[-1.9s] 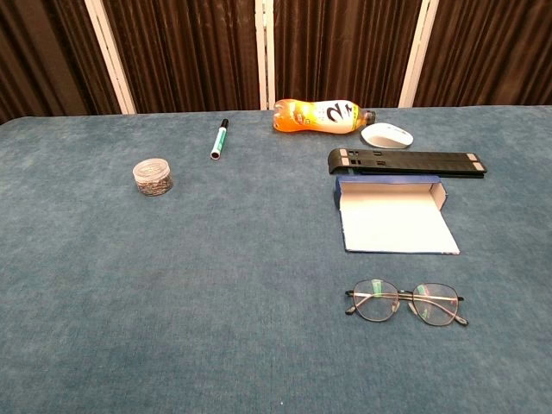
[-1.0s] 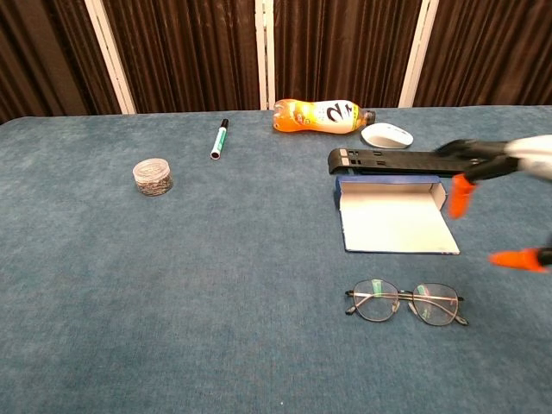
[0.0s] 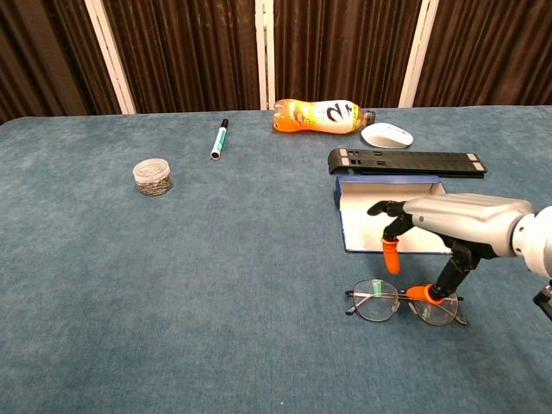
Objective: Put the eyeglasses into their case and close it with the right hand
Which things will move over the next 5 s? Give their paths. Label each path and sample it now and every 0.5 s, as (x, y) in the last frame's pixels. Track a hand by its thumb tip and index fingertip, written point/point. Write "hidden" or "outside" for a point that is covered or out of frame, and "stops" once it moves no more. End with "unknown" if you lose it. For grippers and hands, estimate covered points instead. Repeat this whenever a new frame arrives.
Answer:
wire-frame eyeglasses: (406, 302) (406, 302) (407, 302) (408, 300) (402, 279) (398, 228) (392, 202) (392, 200) (394, 200) (393, 200) (392, 194)
right robot hand: (407, 292)/(394, 273) (401, 296)/(389, 277) (400, 299)/(391, 282) (404, 297)/(401, 286) (400, 274)/(403, 269) (395, 223)/(397, 218) (387, 196)/(389, 191) (387, 194)/(388, 187) (396, 196)/(376, 143) (399, 211)/(369, 142) (397, 209)/(372, 140)

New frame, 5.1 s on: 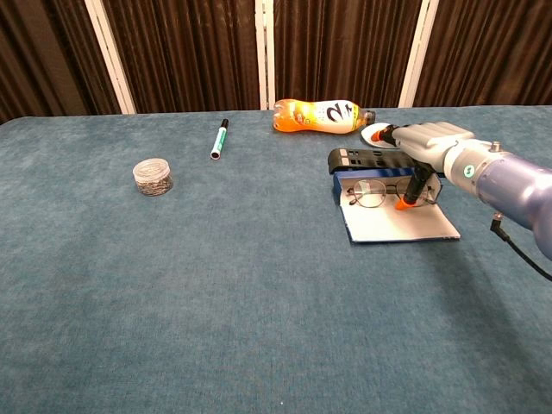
wire-frame eyeglasses: (392, 192) (390, 189) (390, 188) (390, 188) (390, 188) (390, 188) (389, 188) (388, 187) (387, 181) (386, 179) (397, 200)
blue eyeglass case: (394, 204) (394, 205) (393, 205) (393, 205) (393, 205) (393, 205) (393, 205) (392, 204) (389, 188) (388, 182) (399, 201)
right robot hand: (396, 207)/(373, 139) (391, 193)/(370, 126) (385, 195)/(359, 126) (401, 222)/(363, 151) (413, 241)/(373, 179) (408, 243)/(372, 188) (408, 244)/(379, 197) (407, 243)/(387, 209) (399, 215)/(386, 203) (400, 205)/(391, 198) (420, 202)/(409, 191)

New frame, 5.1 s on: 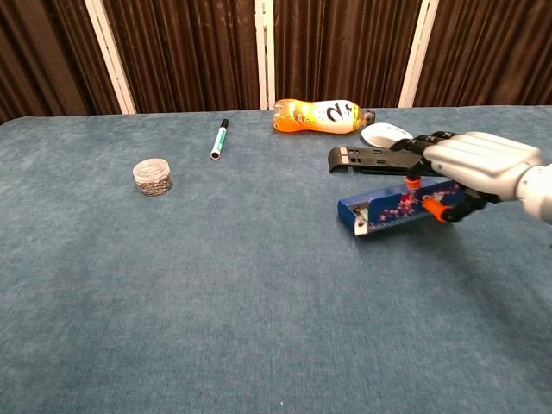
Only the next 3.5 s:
wire-frame eyeglasses: (399, 205) (430, 243) (423, 246) hidden hidden hidden hidden hidden
blue eyeglass case: (402, 206) (432, 243) (420, 245) (413, 244) (411, 245) (411, 245) (409, 248) (417, 251)
right robot hand: (424, 202)/(413, 190) (460, 236)/(442, 226) (441, 232)/(423, 220) (429, 231)/(393, 196) (433, 247)/(366, 180) (452, 271)/(372, 207) (434, 269)/(385, 229) (445, 273)/(374, 217)

